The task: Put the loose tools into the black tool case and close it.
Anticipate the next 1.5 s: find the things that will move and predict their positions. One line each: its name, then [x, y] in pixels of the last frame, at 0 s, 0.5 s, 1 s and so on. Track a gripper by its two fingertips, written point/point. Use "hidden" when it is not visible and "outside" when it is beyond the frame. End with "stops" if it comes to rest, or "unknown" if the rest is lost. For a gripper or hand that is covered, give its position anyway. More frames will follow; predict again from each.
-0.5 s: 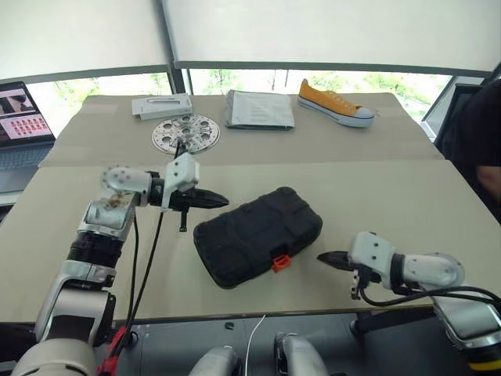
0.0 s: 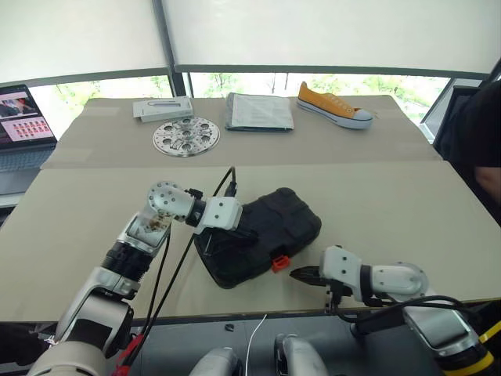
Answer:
left gripper: [258, 234]/[257, 237] [256, 233]/[255, 237] [258, 230]/[258, 233] [215, 218]/[217, 244]
right gripper: [290, 273]/[290, 275] [276, 269]/[276, 271] [277, 256]/[277, 259] [331, 222]/[323, 247]

